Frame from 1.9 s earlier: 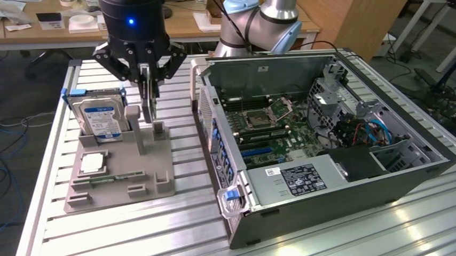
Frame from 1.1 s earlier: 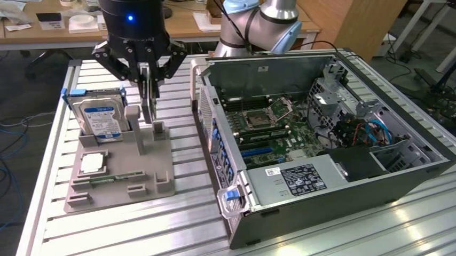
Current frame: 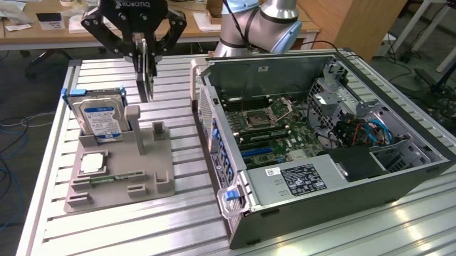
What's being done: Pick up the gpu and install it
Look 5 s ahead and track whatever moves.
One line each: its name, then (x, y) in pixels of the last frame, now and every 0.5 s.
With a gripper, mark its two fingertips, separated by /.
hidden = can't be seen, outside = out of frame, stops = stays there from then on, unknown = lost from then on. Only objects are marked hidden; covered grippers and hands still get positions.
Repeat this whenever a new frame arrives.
graphics card: (145, 75) (144, 68) (142, 61) (141, 54) (140, 46) (139, 41) (139, 41) (143, 41) (147, 42) (149, 46) (154, 47)
gripper: (153, 74)/(141, 74) (152, 68)/(140, 68) (151, 61)/(139, 61) (150, 55)/(137, 55) (149, 47)/(136, 47) (148, 42)/(135, 42) (148, 42)/(135, 42) (151, 42)/(138, 42) (157, 42)/(144, 42) (158, 46)/(145, 46) (161, 48)/(148, 48)

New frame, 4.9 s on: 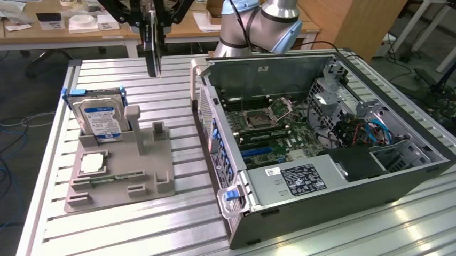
graphics card: (152, 47) (161, 47) (170, 47) (180, 47) (188, 47) (196, 47) (201, 47) (206, 47) (212, 47) (217, 47) (222, 47)
gripper: (160, 48)/(147, 48) (167, 49)/(154, 49) (176, 49)/(164, 49) (185, 49)/(172, 49) (193, 49)/(181, 49) (200, 49)/(189, 49) (204, 49)/(193, 49) (208, 49)/(197, 49) (213, 49)/(202, 49) (218, 49)/(207, 49) (223, 49)/(212, 49)

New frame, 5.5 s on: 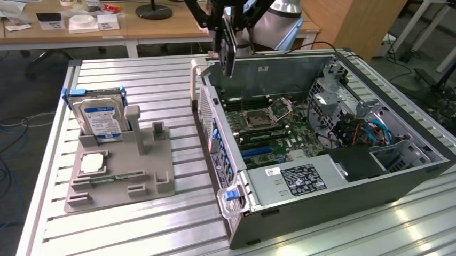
graphics card: (227, 46) (232, 46) (237, 46) (243, 45) (249, 45) (255, 45) (261, 45) (268, 44) (274, 44) (280, 44) (287, 43)
gripper: (227, 49)/(217, 50) (233, 49)/(222, 49) (238, 49)/(227, 49) (243, 49)/(232, 49) (248, 49)/(238, 49) (254, 49)/(244, 49) (260, 49)/(250, 49) (268, 49)/(258, 49) (274, 49)/(264, 49) (278, 48)/(269, 49) (284, 48)/(275, 48)

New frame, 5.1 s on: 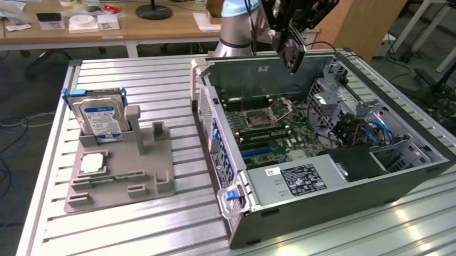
graphics card: (288, 43) (295, 43) (302, 43) (309, 43) (310, 43) (310, 43) (310, 43) (309, 43) (309, 42) stops
gripper: (286, 48)/(276, 48) (292, 48)/(283, 48) (299, 48)/(290, 48) (306, 47)/(298, 48) stops

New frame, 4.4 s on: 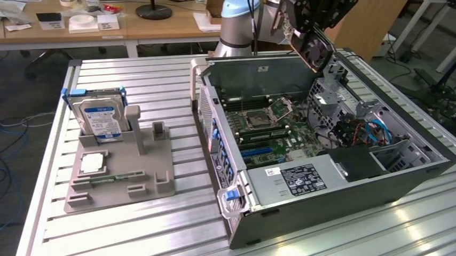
graphics card: (308, 41) (306, 40) (305, 39) (304, 38) (303, 38) (302, 37) (301, 37) stops

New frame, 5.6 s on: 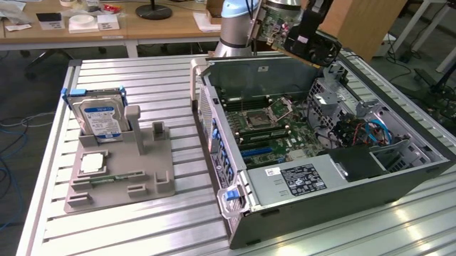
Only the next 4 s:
graphics card: (297, 38) (297, 38) (298, 39) (299, 40) (300, 41) (301, 43) stops
gripper: (299, 48)/(297, 52) (301, 49)/(299, 53) (301, 49)/(300, 54) (302, 50)/(302, 55) (303, 51)/(303, 56) (304, 51)/(304, 57) stops

